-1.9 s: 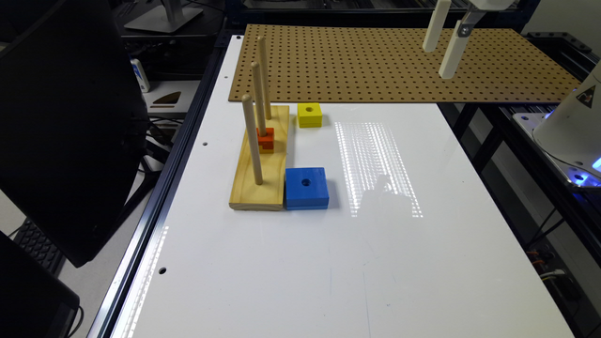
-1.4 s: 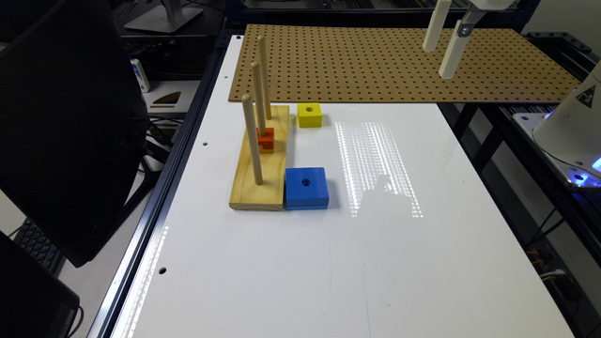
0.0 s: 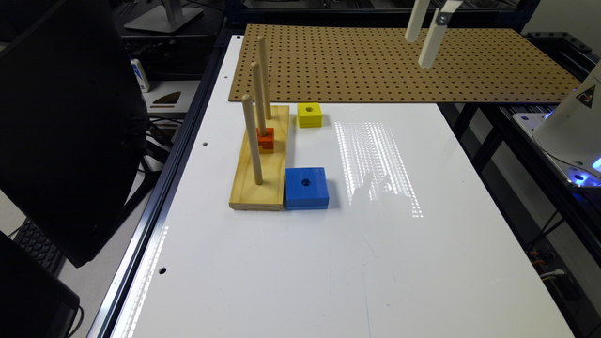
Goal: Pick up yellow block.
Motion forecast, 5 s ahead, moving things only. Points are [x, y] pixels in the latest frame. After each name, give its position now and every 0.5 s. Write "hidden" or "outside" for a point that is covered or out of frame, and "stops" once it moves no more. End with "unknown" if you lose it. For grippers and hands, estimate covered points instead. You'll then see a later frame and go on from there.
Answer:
gripper: [413, 42] [391, 43] [383, 41] [365, 39] [348, 41] [337, 35] [327, 33] [328, 29] [324, 50] [321, 60] [320, 72]

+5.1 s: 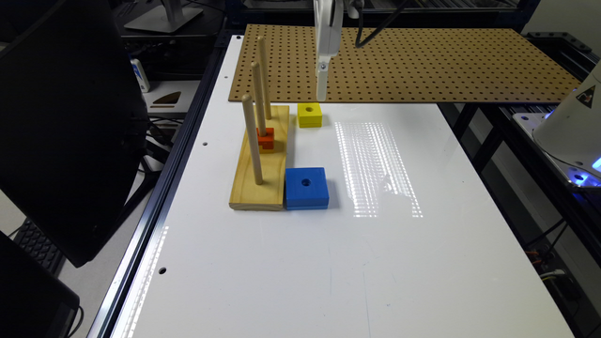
yellow block: [310, 115] [310, 115] [310, 115] [310, 115] [310, 115] [310, 115] [310, 114] [309, 113] [308, 103] [310, 86] [313, 66]
gripper: [319, 75] [316, 77] [315, 81] [311, 96] [310, 97] [307, 106] [306, 107] [306, 107] [306, 92] [307, 77] [309, 67]

